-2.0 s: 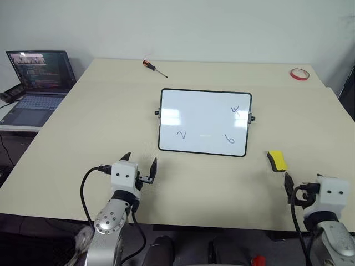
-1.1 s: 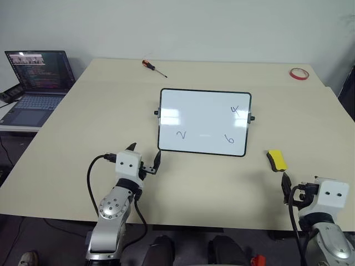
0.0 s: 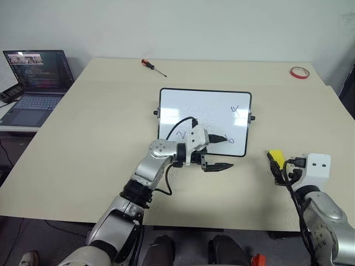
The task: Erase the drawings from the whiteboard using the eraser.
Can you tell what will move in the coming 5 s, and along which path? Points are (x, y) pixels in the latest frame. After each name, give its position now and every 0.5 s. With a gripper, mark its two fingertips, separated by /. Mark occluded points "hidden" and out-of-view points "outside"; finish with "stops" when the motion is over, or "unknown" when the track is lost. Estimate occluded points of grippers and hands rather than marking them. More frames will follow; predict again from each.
yellow and black eraser: (277, 161) (277, 161) (277, 161) (279, 160) (280, 157) (268, 127) (244, 106) (239, 116) (238, 119) (236, 110) (242, 125)
left gripper: (227, 140)/(234, 165) (235, 142)/(240, 168) (234, 141)/(239, 167) (232, 140)/(237, 166) (227, 135)/(234, 160) (202, 120)/(218, 139) (205, 117)/(220, 136) (205, 117)/(220, 136) (207, 117)/(222, 136) (204, 121)/(219, 140) (196, 132)/(212, 150)
right gripper: (271, 160)/(301, 161) (266, 160)/(295, 160) (265, 155)/(292, 154) (270, 154)/(284, 153) (271, 151)/(285, 150) (259, 123)/(274, 122) (236, 103)/(250, 101) (231, 116)/(245, 112) (229, 119)/(243, 115) (227, 109)/(241, 106) (232, 124)/(247, 119)

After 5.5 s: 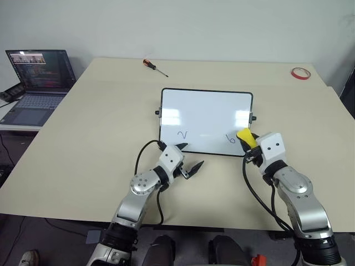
yellow and black eraser: (247, 139) (227, 134) (237, 143) (247, 152) (241, 147) (221, 132) (196, 130) (189, 127) (185, 145) (187, 130) (183, 140)
left gripper: (188, 144)/(204, 161) (197, 138)/(213, 156) (196, 139)/(212, 157) (196, 138)/(213, 156) (188, 139)/(206, 156) (166, 143)/(187, 154) (160, 144)/(182, 153) stops
right gripper: (238, 138)/(252, 133) (218, 134)/(231, 128) (230, 144)/(242, 137) (240, 153)/(251, 147) (232, 147)/(245, 141) (212, 131)/(225, 126) (188, 132)/(199, 124) (181, 129)/(192, 121) (179, 147)/(188, 139) (180, 132)/(189, 124) (177, 144)/(185, 134)

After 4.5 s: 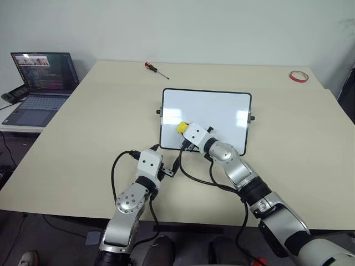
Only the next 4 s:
yellow and black eraser: (187, 130) (183, 140) (230, 137) (279, 160) (287, 167) (283, 164) stops
left gripper: (159, 144)/(181, 154) (159, 144)/(181, 154) (166, 140)/(186, 153) (216, 146)/(224, 170) (232, 153)/(235, 180) (235, 156)/(236, 183) (234, 154)/(237, 181) (201, 143)/(212, 163) (159, 137)/(181, 148)
right gripper: (180, 132)/(189, 124) (177, 144)/(185, 134) (222, 139)/(232, 130) (270, 159)/(285, 155) (278, 163)/(292, 162) (273, 158)/(289, 157) (269, 159)/(292, 157) (281, 161)/(311, 162) (298, 169)/(331, 172)

